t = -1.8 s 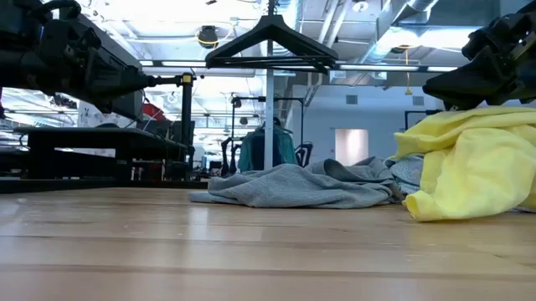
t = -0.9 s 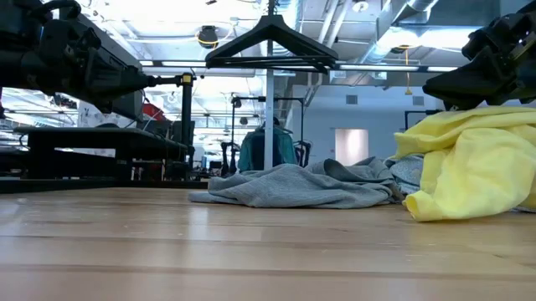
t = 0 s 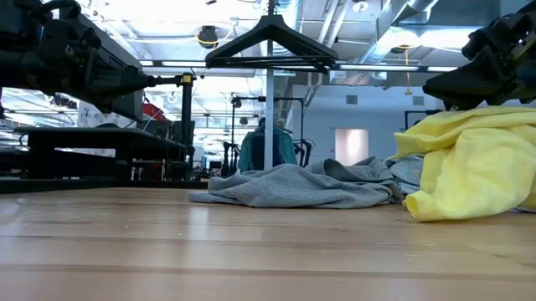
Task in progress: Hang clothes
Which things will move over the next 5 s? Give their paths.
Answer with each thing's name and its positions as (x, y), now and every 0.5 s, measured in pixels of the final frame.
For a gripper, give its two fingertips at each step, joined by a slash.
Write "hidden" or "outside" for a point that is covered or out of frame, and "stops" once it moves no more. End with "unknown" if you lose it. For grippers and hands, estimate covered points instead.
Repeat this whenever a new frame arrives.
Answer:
robot's left gripper: (147, 88)/(147, 87) (147, 88)/(147, 87) (147, 88)/(147, 87) (147, 88)/(147, 87) (149, 66)/(148, 65) (172, 9)/(172, 8) (246, 93)/(246, 93) (270, 144)/(271, 145) (278, 139)/(280, 137) (299, 127)/(304, 124) (322, 156)/(329, 158)
robot's right gripper: (425, 89)/(422, 92) (425, 89)/(422, 92) (425, 89)/(422, 92) (425, 89)/(422, 92) (423, 85)/(421, 89) (410, 86)/(409, 89) (409, 92)/(408, 95) (411, 97)/(410, 100) (412, 98)/(411, 101) (412, 98)/(411, 101) (412, 104)/(411, 106)

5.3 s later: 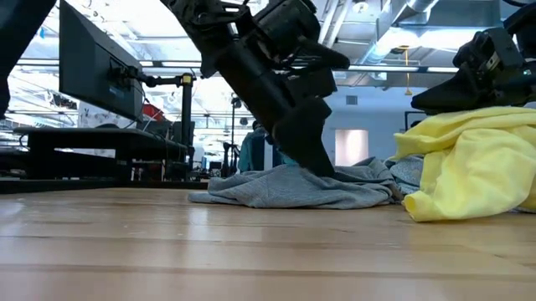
gray T-shirt: (296, 185) (296, 185) (282, 175) (274, 164) (265, 153) (257, 142) (256, 144) stops
black clothes hanger: (271, 42) (271, 42) (271, 42) (271, 42) (271, 42) (271, 42) (271, 42) (271, 42) (271, 41) (270, 37) (270, 24)
robot's left gripper: (323, 168)/(329, 171) (314, 179)/(320, 183) (276, 134)/(276, 134) (243, 102)/(243, 102) (249, 26)/(249, 26) (237, 37)/(237, 37) (231, 47)/(231, 47) (227, 51)/(227, 51) stops
robot's right gripper: (412, 105)/(411, 108) (412, 105)/(411, 108) (409, 93)/(408, 95) (386, 82)/(386, 84) (327, 35)/(329, 36) (328, 20)/(330, 21) (316, 34)/(324, 29) (308, 49)/(317, 42) (315, 51)/(322, 45) (318, 49)/(320, 47) (318, 38)/(320, 36)

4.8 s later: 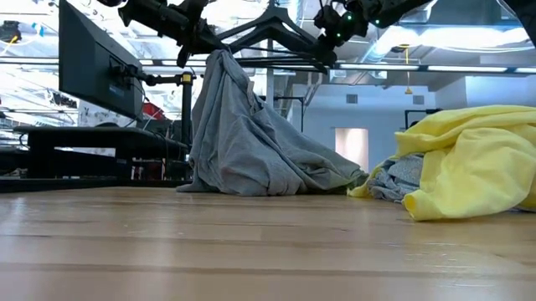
gray T-shirt: (253, 145) (253, 145) (246, 149) (237, 154) (234, 152) (229, 151) (226, 151) (225, 151) (227, 151) (230, 151) (238, 146)
black clothes hanger: (270, 31) (271, 14) (278, 5) (292, 2) (306, 129) (324, 174) (328, 177) (328, 177) (335, 173) (333, 67) (312, 20)
robot's left gripper: (227, 50)/(227, 50) (227, 50)/(227, 50) (228, 47)/(228, 47) (204, 73)/(204, 73) (200, 59)/(200, 59) (200, 58)/(200, 58) (196, 59)/(196, 59) (195, 60)/(195, 60) (197, 59)/(197, 59) (197, 60)/(197, 60) (218, 47)/(218, 47)
robot's right gripper: (317, 45)/(320, 43) (322, 30)/(324, 27) (329, 5)/(331, 2) (352, 5)/(353, 4) (383, 8)/(383, 8) (376, 4)/(376, 4) (346, 67)/(349, 69) (347, 162)/(350, 162) (363, 194)/(364, 194) (378, 90)/(378, 94) outside

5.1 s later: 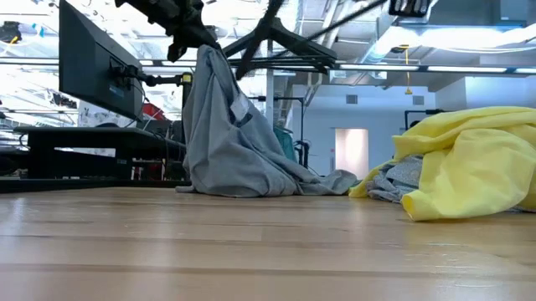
gray T-shirt: (240, 145) (238, 145) (234, 150) (234, 150) (238, 146) (245, 138) (253, 130) (254, 125) (252, 127) (236, 134) (233, 135)
black clothes hanger: (307, 15) (296, 12) (291, 10) (291, 12) (291, 14) (290, 16) (289, 19) (285, 22) (279, 26) (270, 31) (267, 31)
robot's left gripper: (218, 48)/(218, 48) (218, 50)/(218, 50) (219, 63)/(219, 63) (224, 56)/(224, 56) (219, 60)/(219, 60) (232, 40)/(232, 40) (231, 26)/(231, 26) (247, 2)/(247, 2) (245, 6)/(245, 3) (233, 9)/(233, 3) (222, 21)/(223, 17)
robot's right gripper: outside outside outside outside outside outside outside outside/(312, 5) (301, 8)/(299, 17) (297, 14)/(296, 23) (296, 13)/(295, 21)

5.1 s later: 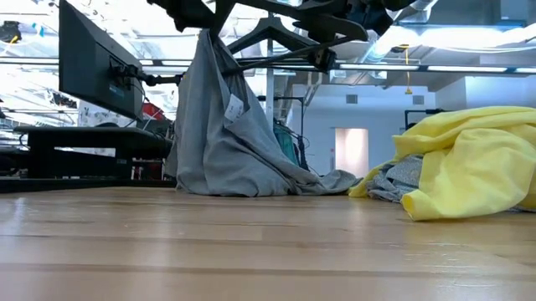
robot's left gripper: (219, 27)/(220, 23) (212, 17)/(212, 12) (201, 39)/(198, 36) (205, 47)/(200, 46) (222, 31)/(218, 29) (230, 34)/(227, 31) (243, 22)/(240, 20) (225, 6)/(223, 2) (202, 29)/(198, 27) (199, 56)/(195, 55) (205, 53)/(203, 52)
robot's right gripper: (296, 12)/(295, 20) (301, 4)/(299, 12) outside/(304, 4) outside/(306, 2) outside/(307, 5) outside/(308, 7) (309, 1)/(307, 9) (309, 1)/(307, 9) (310, 2)/(307, 10) (310, 3)/(308, 11) outside/(312, 6)

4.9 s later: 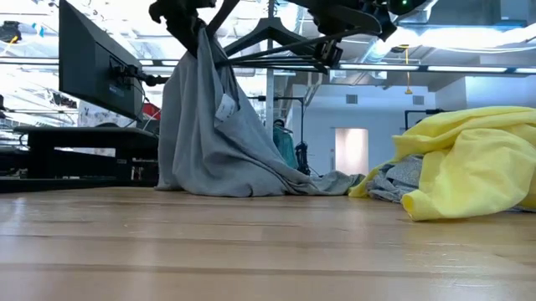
gray T-shirt: (224, 134) (226, 128) (226, 124) (210, 122) (198, 125) (210, 122) (216, 122) (217, 122) (219, 122) (230, 115) (232, 115)
black clothes hanger: (268, 26) (268, 28) (264, 29) (237, 29) (222, 35) (232, 32) (237, 33) (237, 33) (231, 35) (229, 29) (227, 37)
robot's left gripper: (202, 56)/(200, 56) (229, 33)/(226, 32) (237, 29)/(236, 29) (219, 31)/(218, 30) (210, 36)/(210, 36) (223, 33)/(223, 32) (228, 33)/(229, 32) (229, 33)/(229, 32) (221, 35)/(221, 34) (211, 33)/(210, 32) (204, 43)/(204, 42)
robot's right gripper: outside/(310, 7) (309, 9)/(307, 16) (310, 10)/(308, 17) (316, 17)/(313, 33) (357, 36)/(362, 47) (287, 81)/(294, 93) (247, 85)/(255, 96) (259, 110)/(260, 111) (302, 96)/(302, 96) (340, 86)/(340, 86) (350, 73)/(350, 73)

